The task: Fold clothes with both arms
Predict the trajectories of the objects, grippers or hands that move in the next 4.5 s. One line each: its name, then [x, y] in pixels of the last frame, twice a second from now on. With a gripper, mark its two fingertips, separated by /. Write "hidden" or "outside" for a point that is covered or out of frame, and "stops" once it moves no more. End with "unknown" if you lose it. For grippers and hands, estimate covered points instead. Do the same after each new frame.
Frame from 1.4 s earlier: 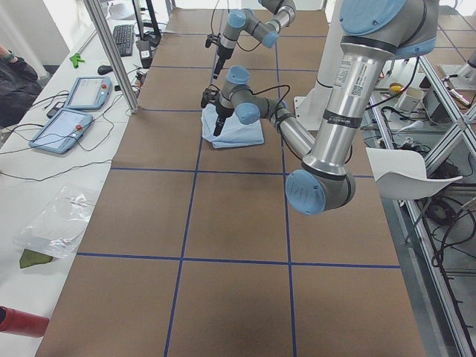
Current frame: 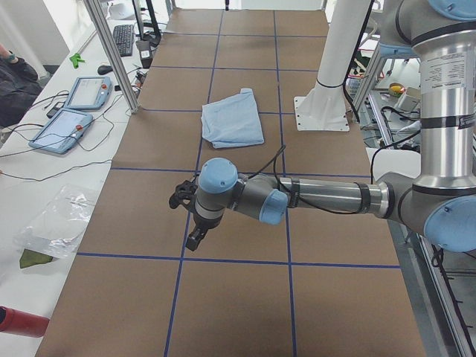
robot's left gripper: [195, 247]/[211, 225] [214, 270]/[224, 244] [219, 268]/[227, 242] [219, 268]/[227, 241] [221, 269]/[228, 242] [219, 268]/[227, 241] [220, 269]/[228, 242] stops
robot's right gripper: [227, 10]/[226, 4] [235, 11]/[235, 5] stops

